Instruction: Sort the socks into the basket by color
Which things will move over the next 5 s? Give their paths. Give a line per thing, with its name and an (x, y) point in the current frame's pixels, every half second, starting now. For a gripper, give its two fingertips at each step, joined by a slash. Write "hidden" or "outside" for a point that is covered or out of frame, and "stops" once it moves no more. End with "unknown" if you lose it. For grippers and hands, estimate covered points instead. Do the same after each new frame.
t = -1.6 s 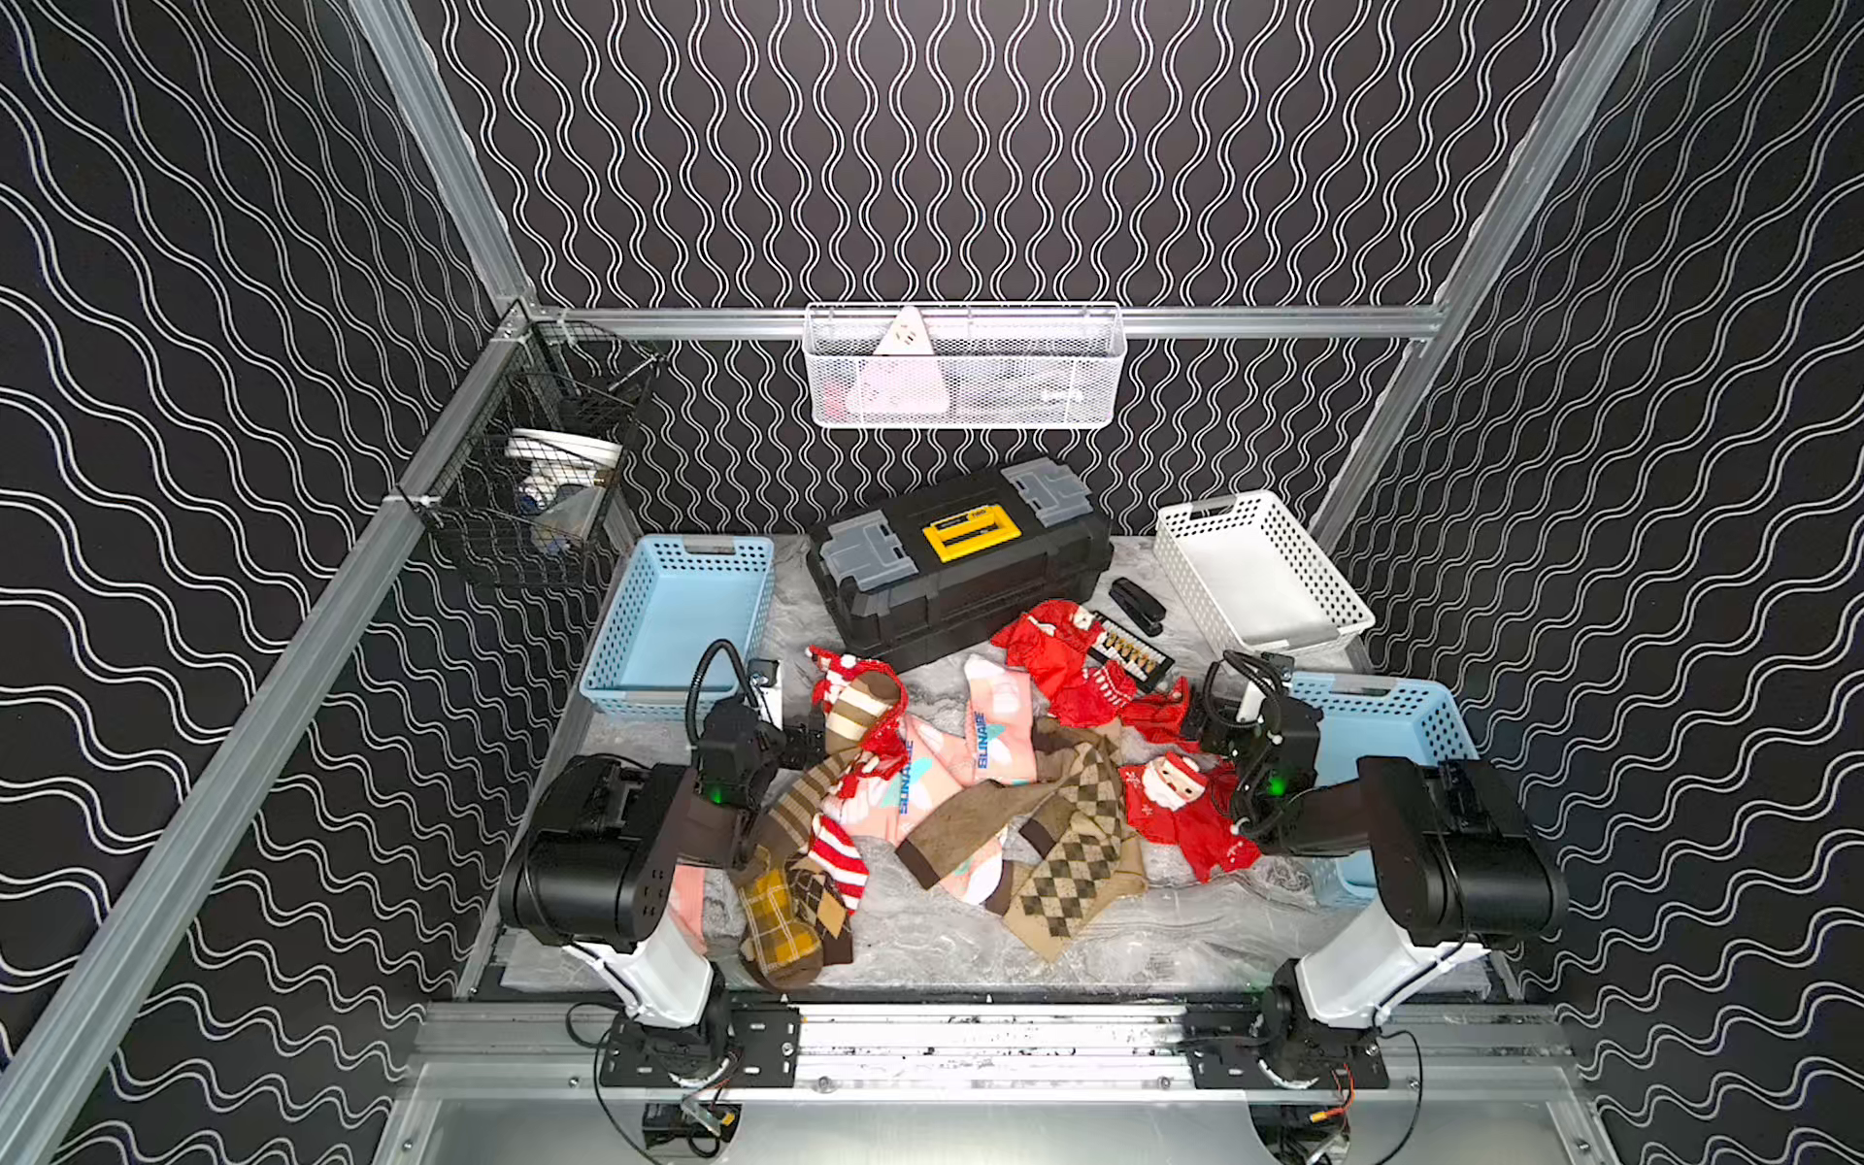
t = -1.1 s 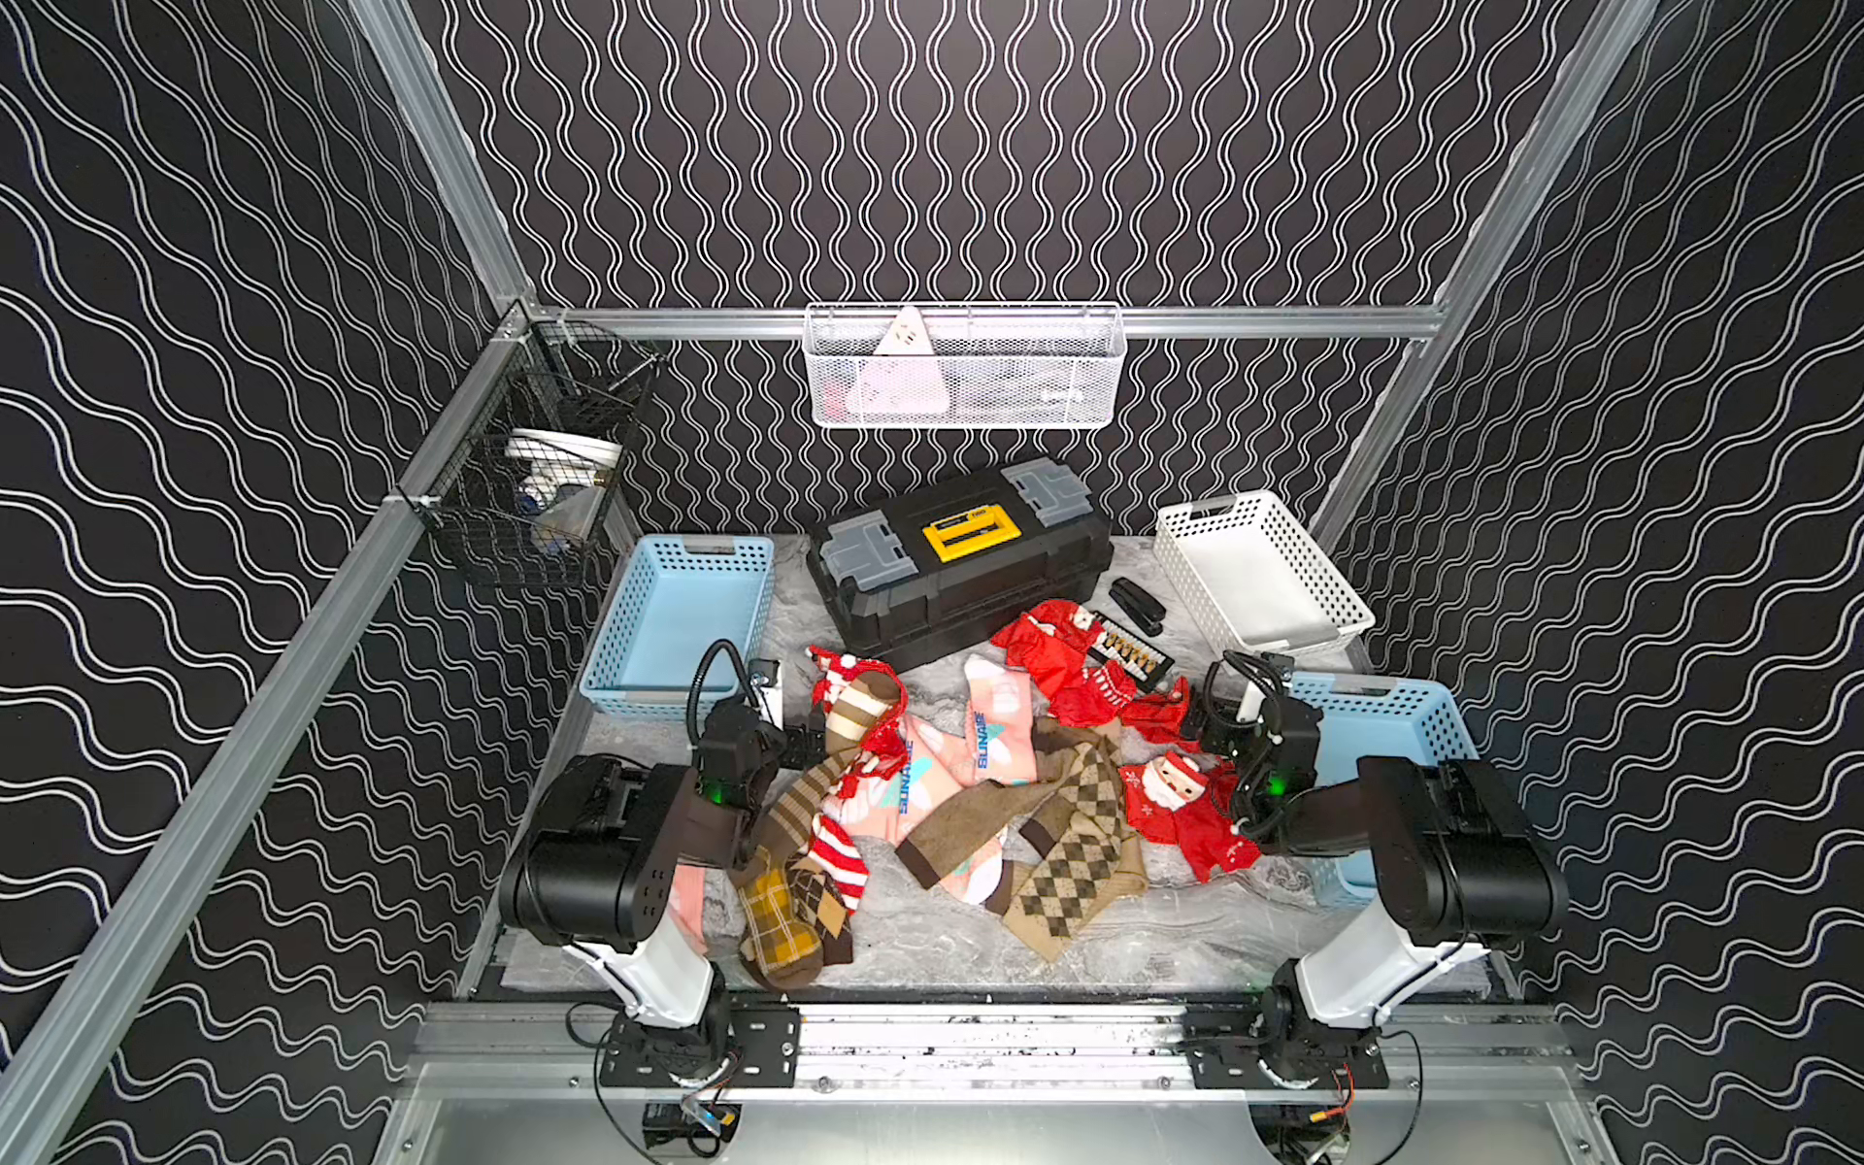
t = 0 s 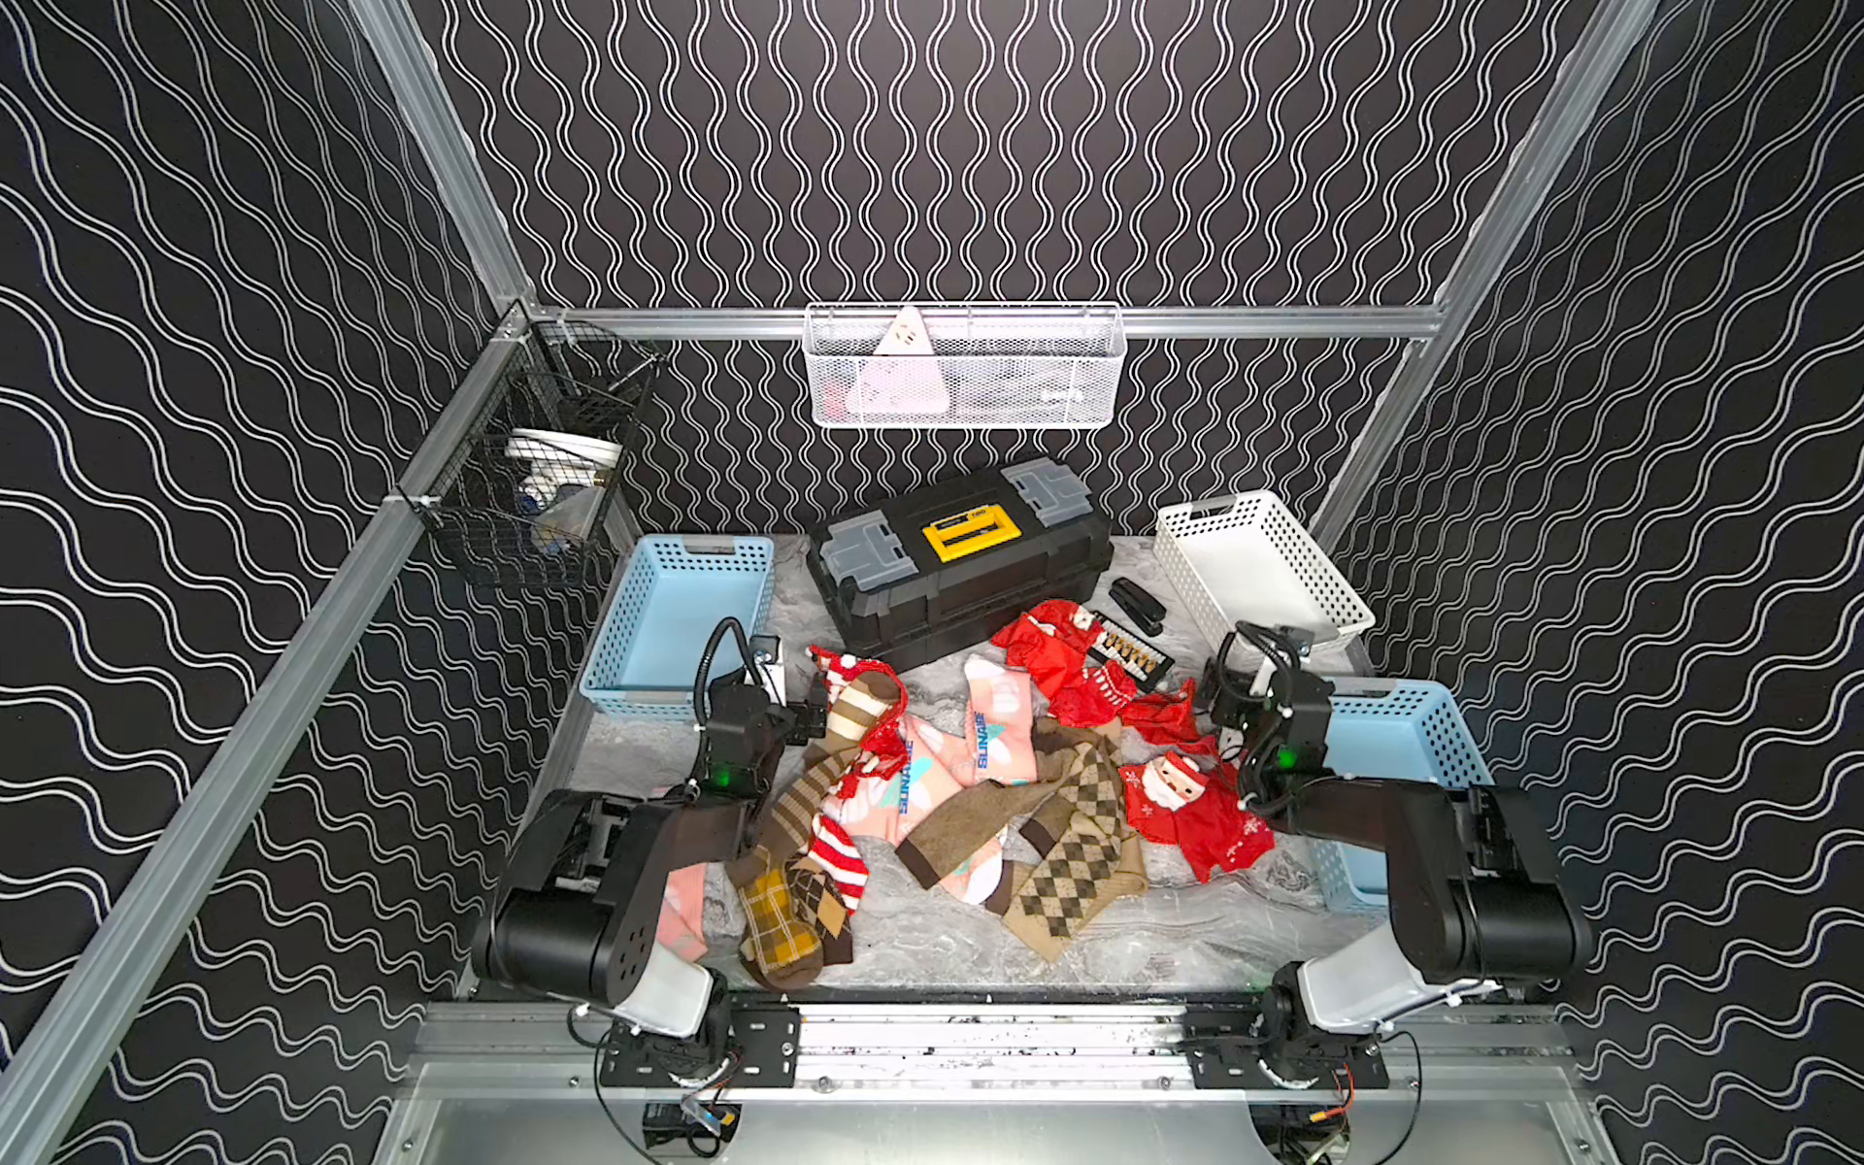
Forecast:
small red sock: (1162, 708) (1162, 708) (1162, 708) (1162, 708) (1162, 708) (1162, 708) (1153, 679) (1201, 590) (1238, 580) hidden hidden
robot's left gripper: (746, 671)/(816, 677) (737, 640)/(813, 647) (751, 610)/(828, 612) (780, 605)/(853, 602) (848, 641)/(915, 647) (874, 678)/(943, 693) (893, 691)/(961, 709) (908, 704)/(976, 727) (887, 726)/(956, 748) stops
robot's right gripper: (1213, 661)/(1282, 680) (1234, 641)/(1296, 681) (1207, 652)/(1266, 695) (1144, 698)/(1206, 726) (1157, 715)/(1211, 732) (1174, 720)/(1179, 721) (1189, 671)/(1192, 672) (1264, 571)/(1266, 572) (1263, 580)/(1265, 581) (1214, 619)/(1216, 620) (1196, 656)/(1198, 657)

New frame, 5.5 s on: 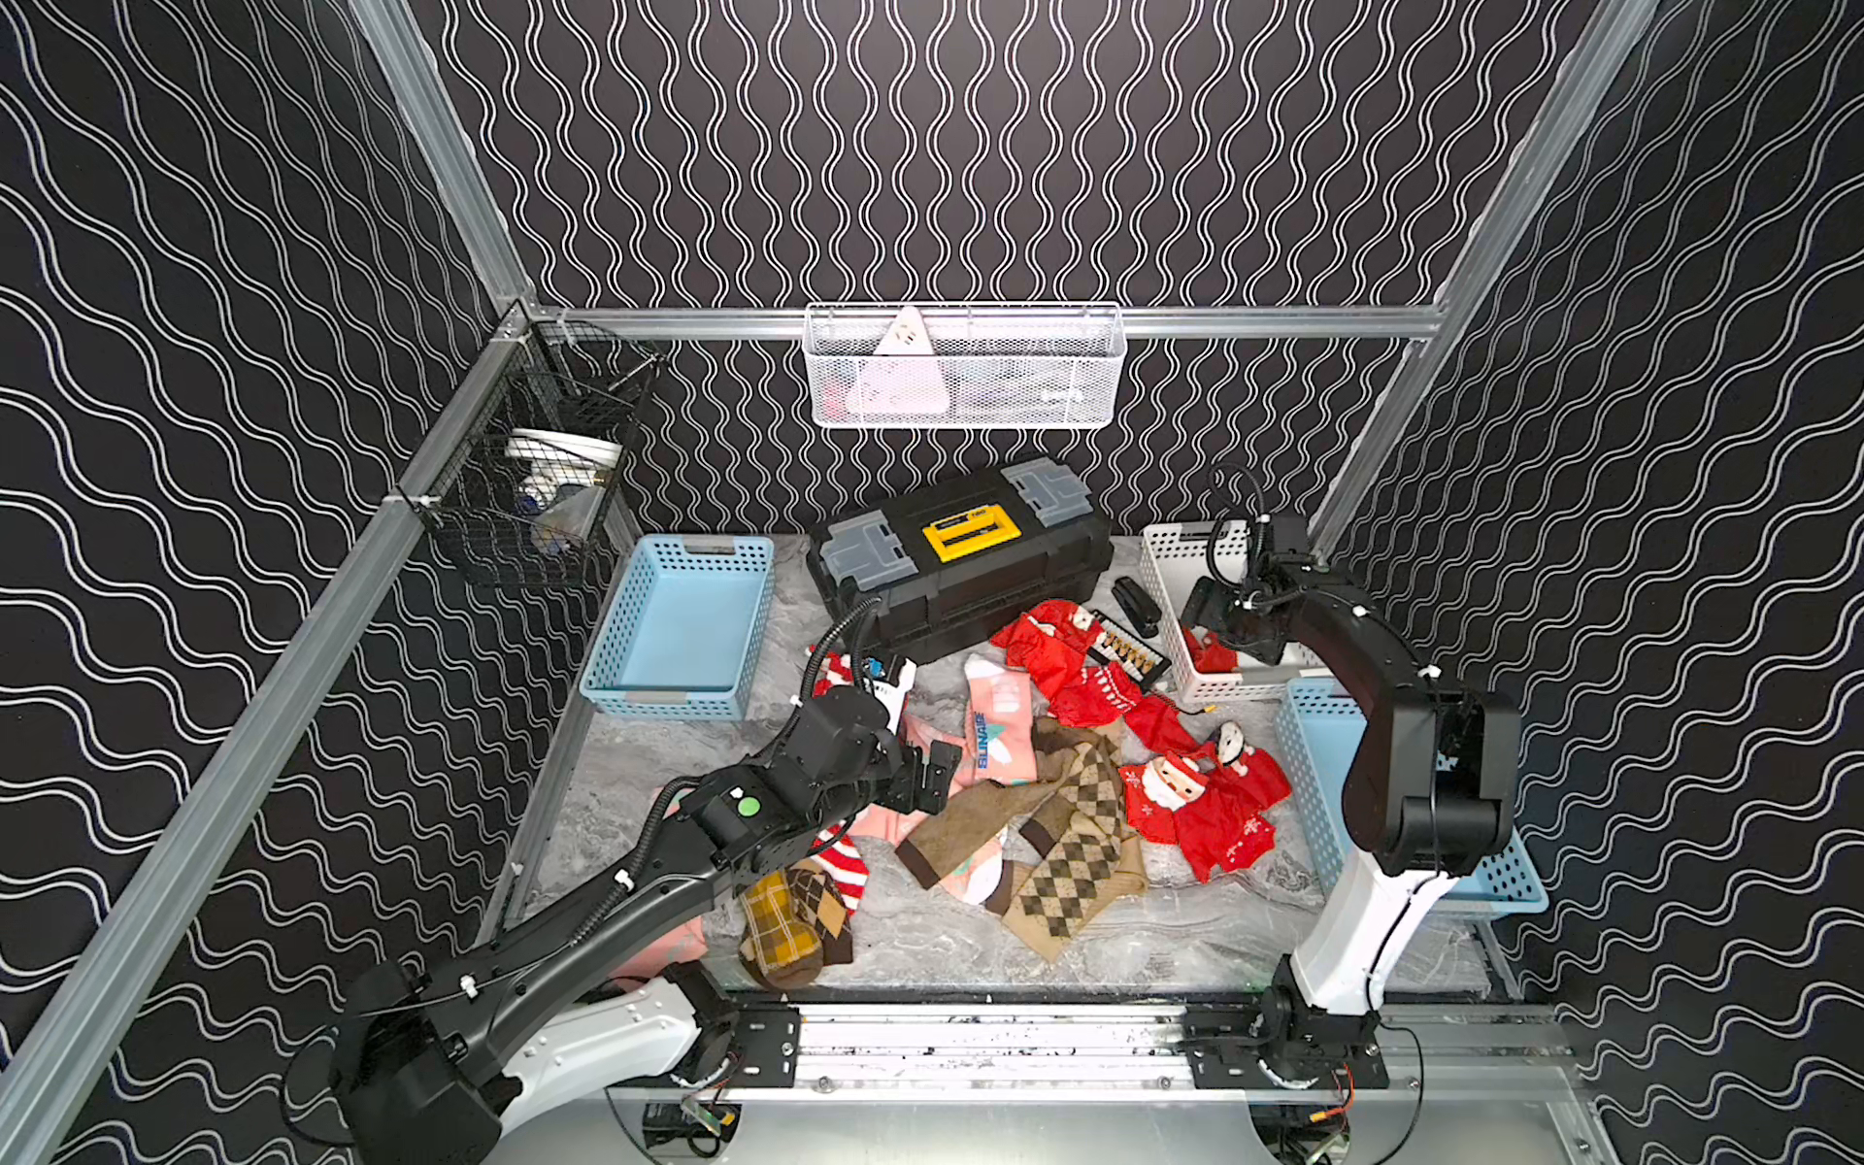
red Santa sock: (1168, 795) (1168, 795) (1168, 795) (1168, 795) (1169, 790) (1166, 750) (1156, 666) (1242, 573) (1249, 620) (1226, 635) (1226, 638)
robot's right gripper: (1188, 616)/(1243, 642) (1138, 656)/(1196, 677) (1147, 782)/(1205, 803) (1146, 785)/(1178, 797) (1158, 772)/(1160, 773) (1157, 725)/(1159, 726) (1164, 661)/(1166, 662) (1274, 527)/(1275, 528) (1269, 578)/(1270, 579) (1231, 629)/(1233, 630) (1202, 596)/(1244, 629)

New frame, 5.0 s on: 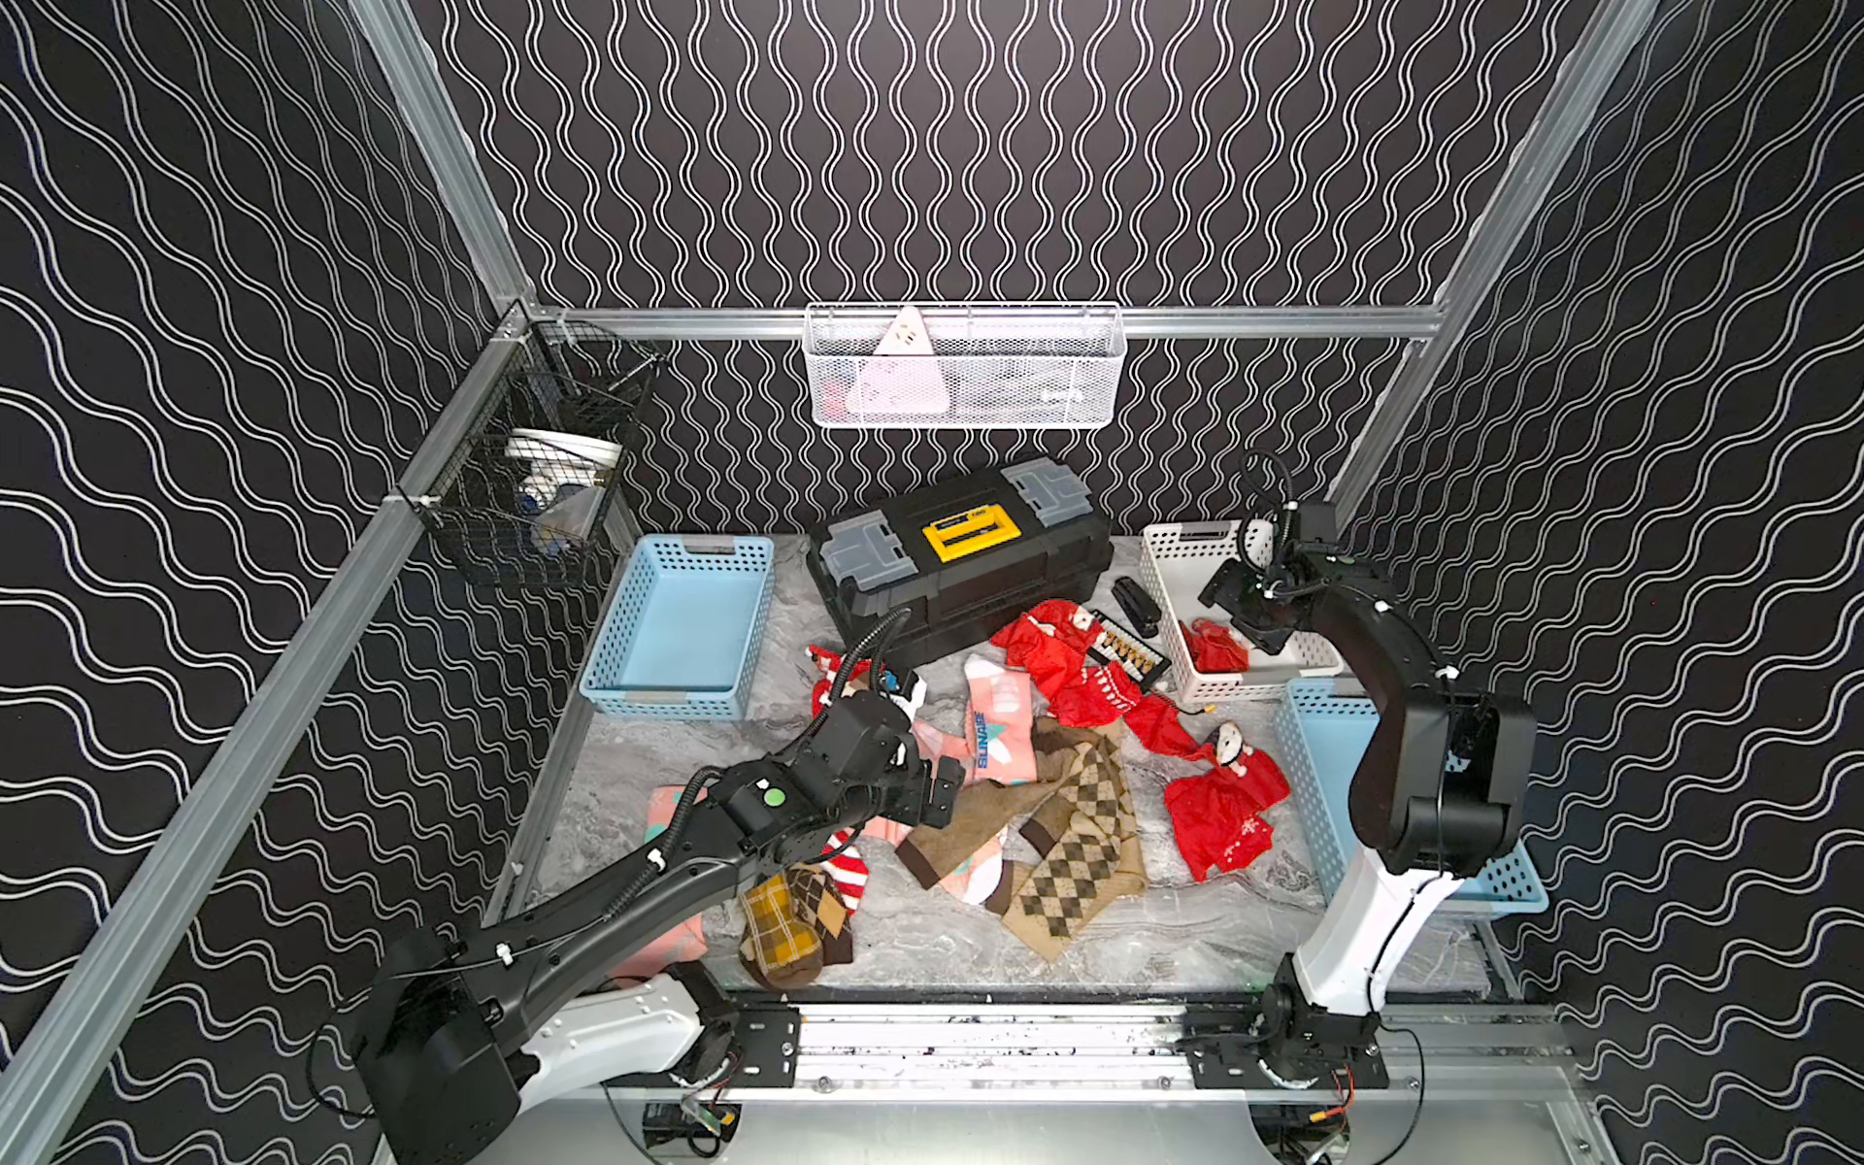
plain brown sock: (990, 807) (990, 807) (990, 807) (991, 806) (990, 793) (936, 739) (807, 656) (721, 617) (703, 637) stops
robot's left gripper: (891, 755)/(963, 776) (904, 794)/(974, 816) (970, 797)/(1034, 835) (1002, 795)/(1019, 807) (1009, 760)/(1013, 762) (943, 691)/(946, 693) (790, 597)/(793, 597) (692, 548)/(695, 547) (678, 590)/(681, 590) (689, 616)/(703, 614) (695, 603)/(745, 592)
robot's right gripper: (1202, 596)/(1244, 629) (1118, 632)/(1182, 663) (1121, 656)/(1187, 686) (1126, 662)/(1194, 693) (1129, 660)/(1197, 691) (1128, 670)/(1195, 701) (1116, 684)/(1183, 712) (1112, 686)/(1179, 715) (1108, 704)/(1175, 731) (1100, 706)/(1167, 731) (1092, 709)/(1160, 733)

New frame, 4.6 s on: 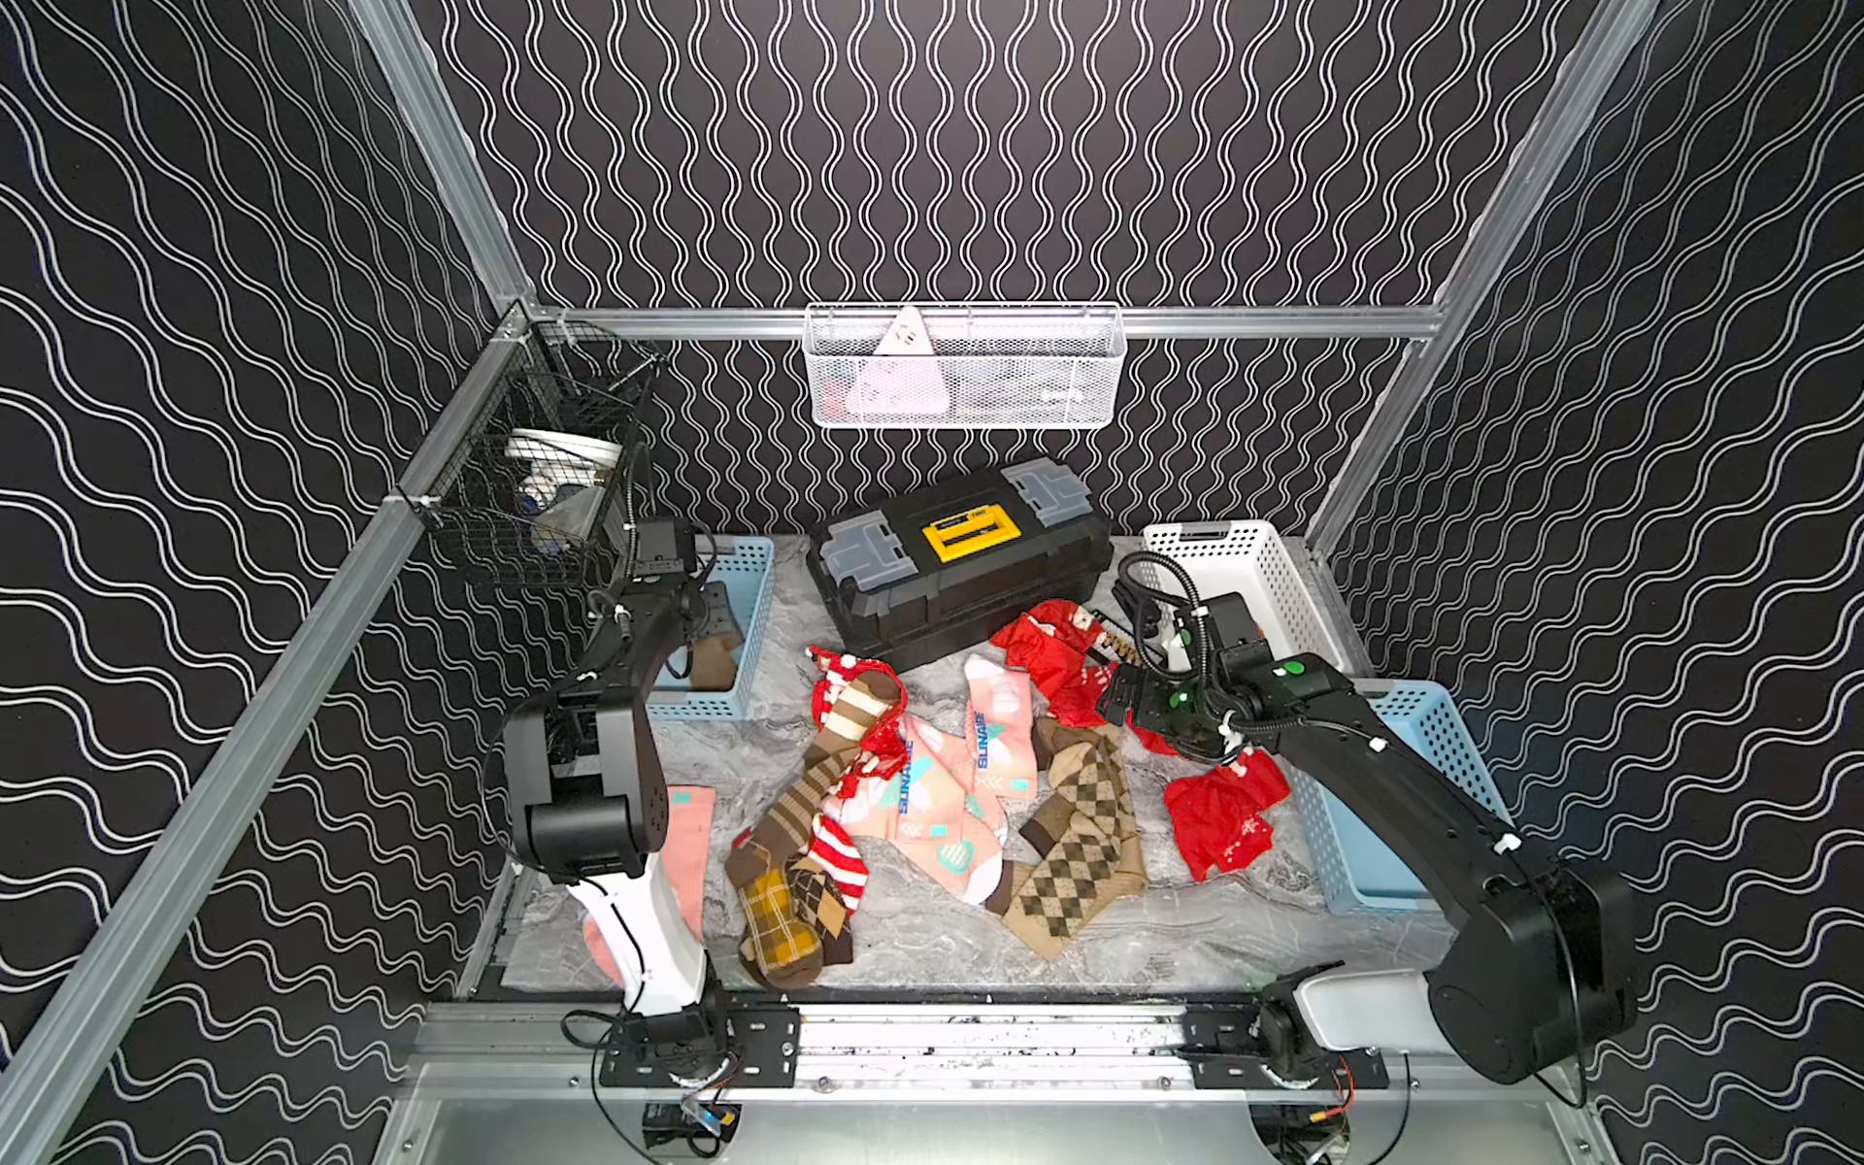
brown striped sock: (815, 775) (815, 775) (815, 775) (815, 775) (815, 775) (815, 775) (819, 763) (828, 711) (786, 623) (704, 574) (680, 600)
robot's left gripper: (683, 618)/(712, 613) (724, 610)/(773, 600) (814, 718)/(862, 714) (799, 783)/(847, 776) (800, 791)/(826, 787) (799, 797)/(831, 792) (813, 762)/(817, 761) (819, 686)/(824, 686) (781, 579)/(786, 578) (670, 540)/(674, 539) (669, 594)/(673, 593)
robot's right gripper: (1098, 706)/(1166, 731) (1090, 710)/(1157, 733) (1084, 730)/(1152, 752) stops

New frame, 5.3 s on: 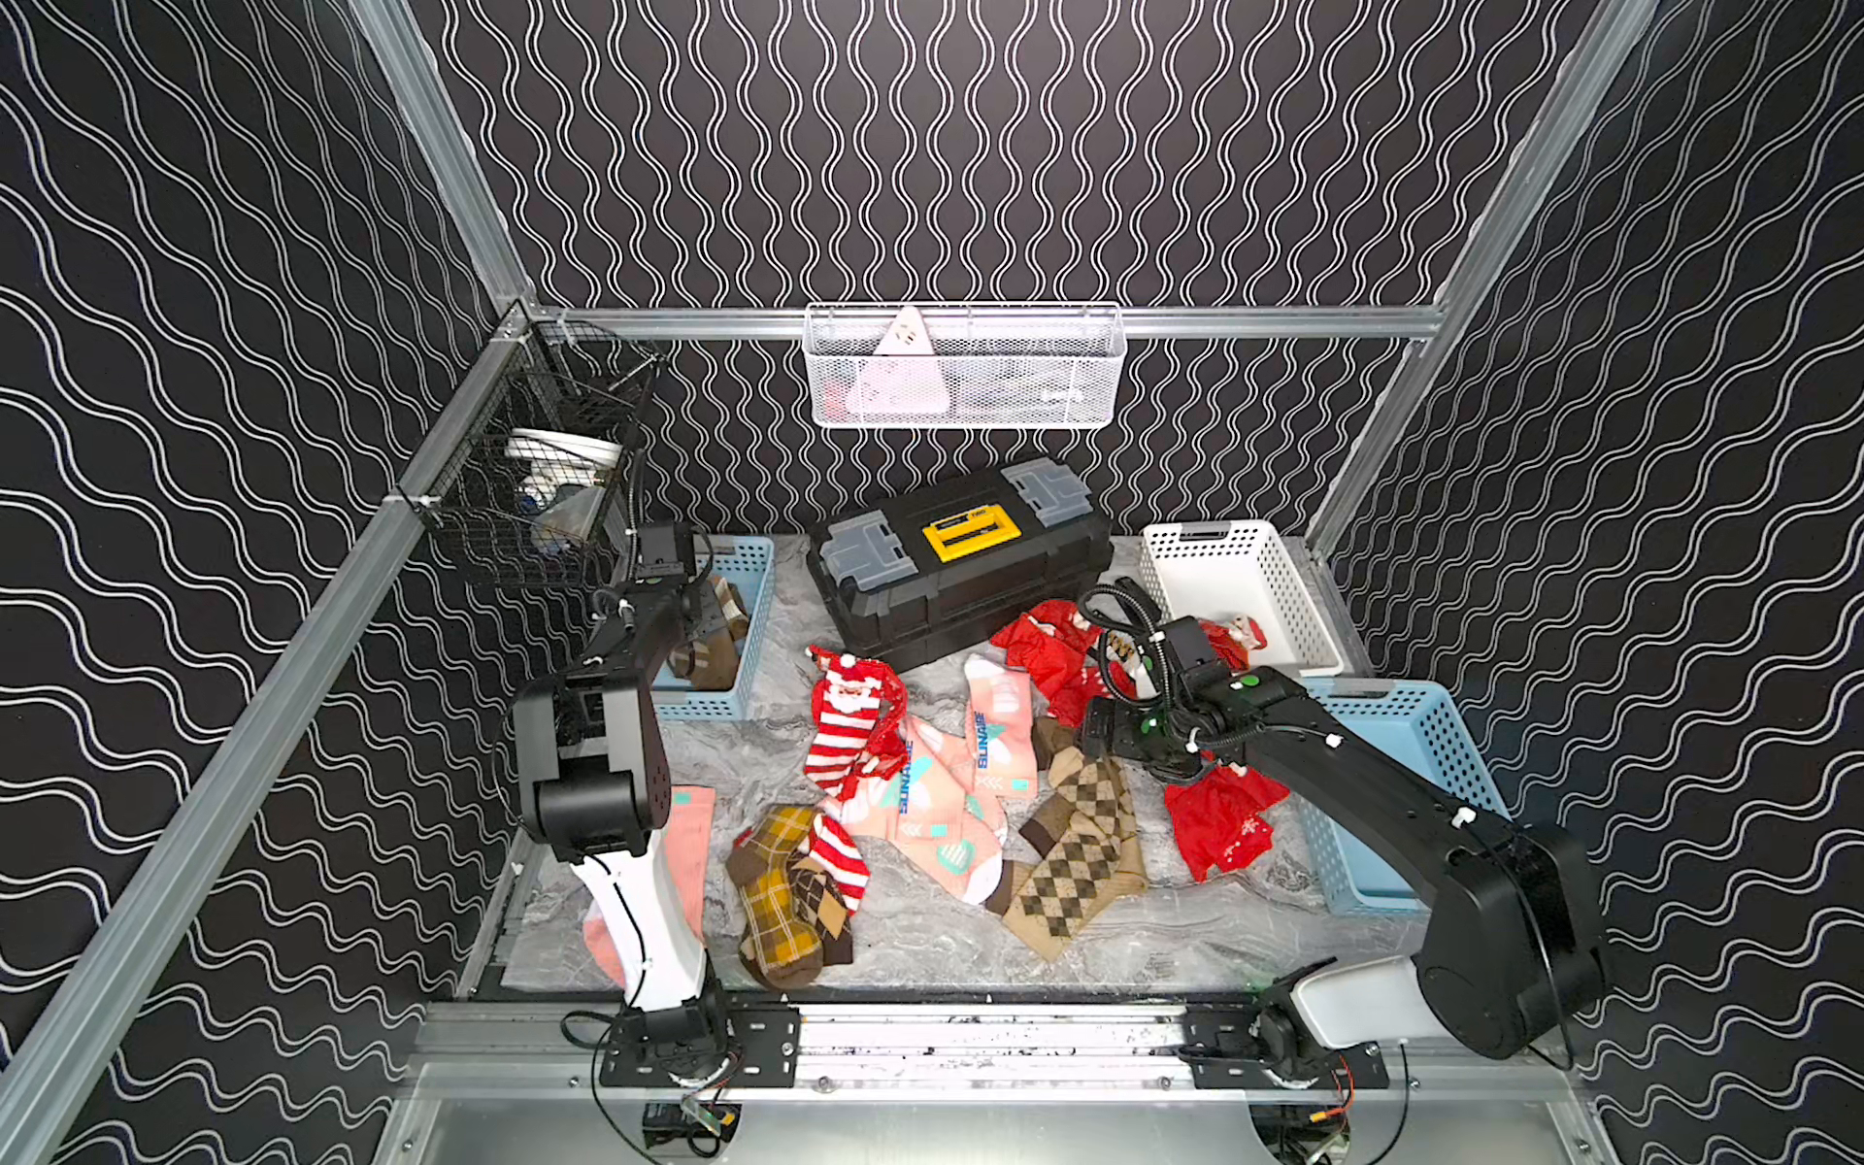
red sock with white lettering: (1098, 690) (1098, 690) (1098, 690) (1098, 690) (1101, 690) (1111, 698) (1115, 715) (1115, 722) (1111, 718) (1123, 674) (1146, 612)
robot's left gripper: (676, 624)/(692, 618) (665, 617)/(712, 598) (767, 609)/(818, 598) (833, 685)/(887, 683) (896, 744)/(951, 755) (916, 756)/(972, 772) (921, 755)/(977, 772) (924, 758)/(980, 776) (922, 751)/(979, 768) stops
robot's right gripper: (1076, 741)/(1145, 759) (1082, 741)/(1152, 758) (1106, 698)/(1161, 715) (1107, 696)/(1133, 706) (1124, 684)/(1126, 685) (1135, 678)/(1137, 679) (1131, 728)/(1133, 729) (1124, 735)/(1127, 736) (1125, 719)/(1128, 720) (1136, 663)/(1139, 664) (1152, 601)/(1155, 602)

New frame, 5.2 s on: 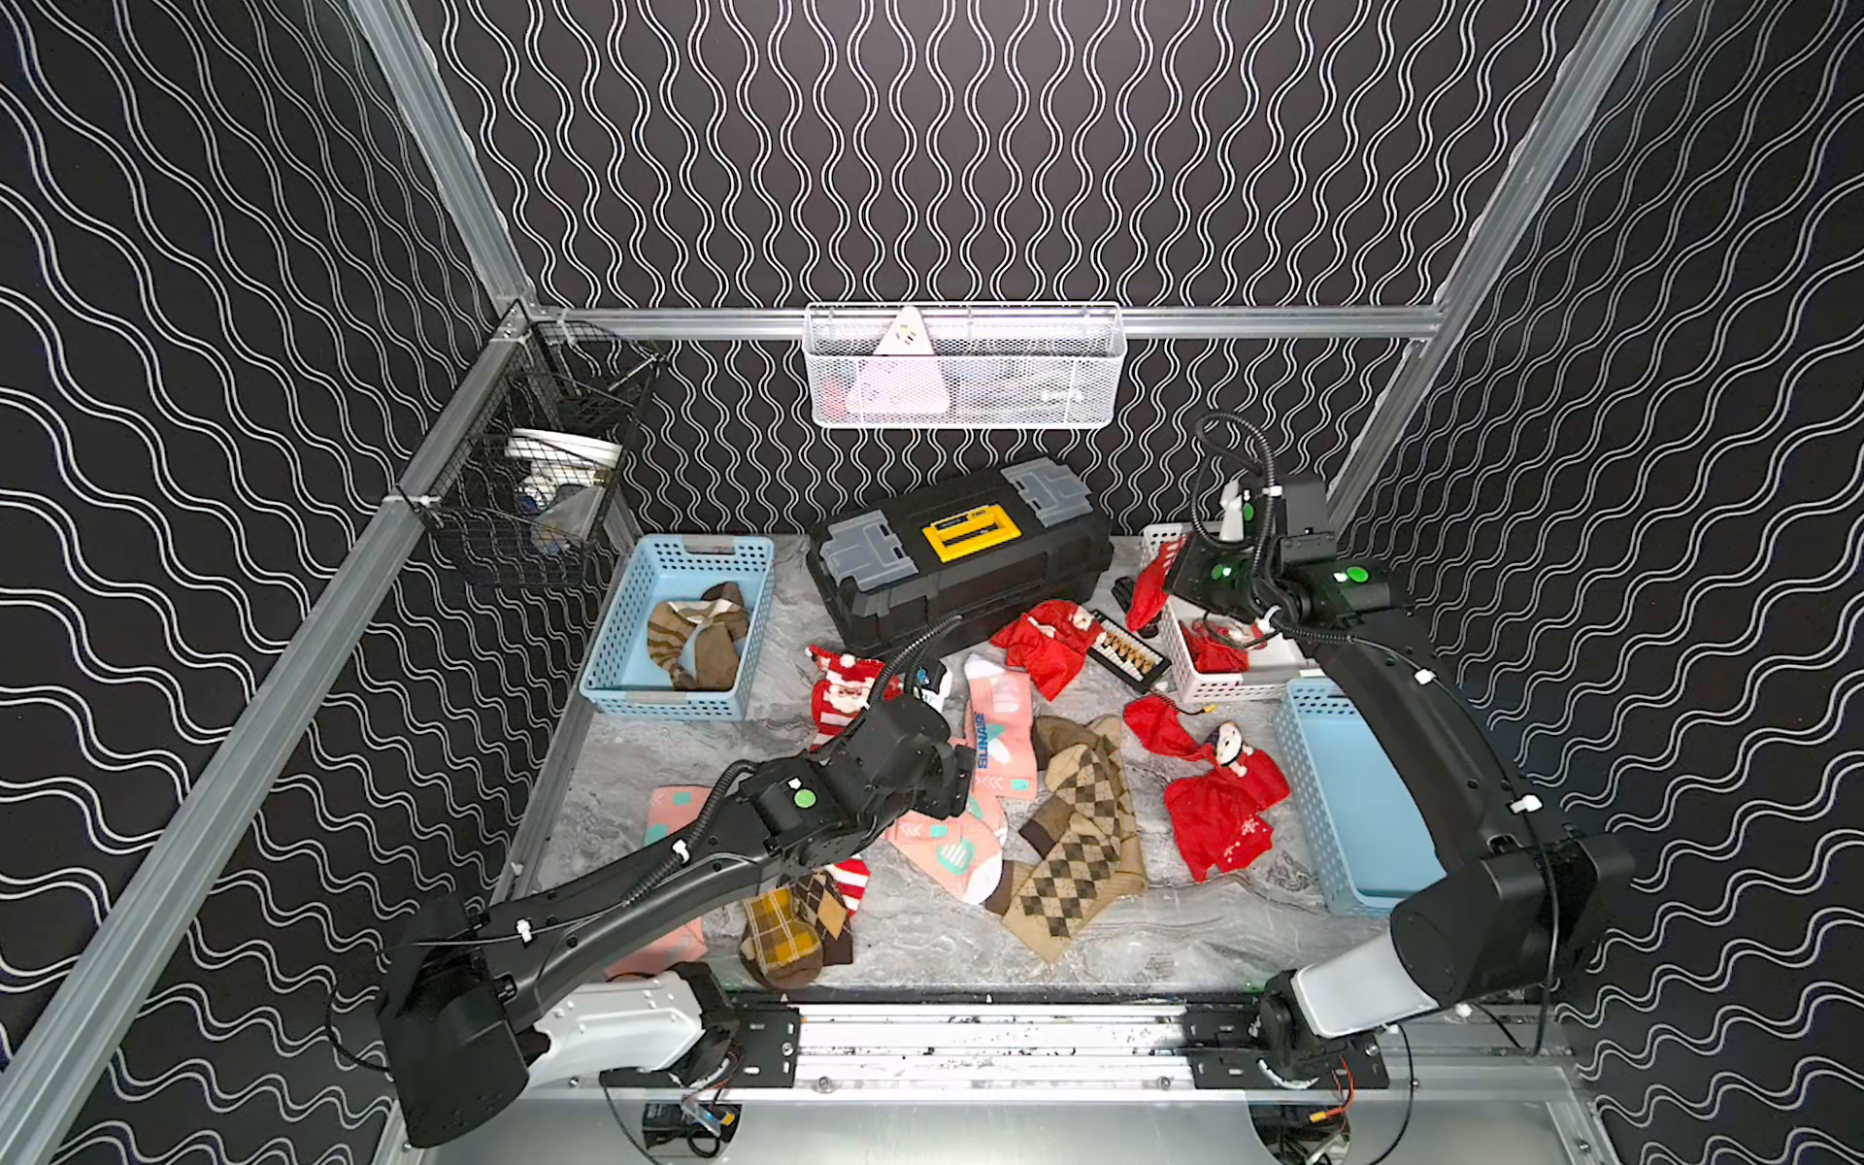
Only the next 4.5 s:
red sock with white lettering: (1156, 585) (1215, 553) (1209, 600) (1212, 615) (1215, 612) hidden (1215, 612) stops
robot's left gripper: (917, 739)/(973, 757) (917, 742)/(973, 761) (920, 745)/(975, 766) (922, 748)/(977, 769) (917, 752)/(979, 774) (867, 746)/(929, 752) (841, 781)/(902, 780) (777, 830)/(834, 818) (752, 848)/(801, 835) (775, 829)/(779, 828)
robot's right gripper: (1173, 570)/(1176, 571) (1232, 531)/(1234, 533) (1217, 577)/(1220, 579) (1202, 588)/(1226, 612) (1205, 565)/(1247, 605) (1095, 631)/(1155, 662) (1063, 688)/(1127, 710) (1053, 708)/(1118, 727) (1053, 723)/(1118, 740) (1053, 728)/(1118, 745)

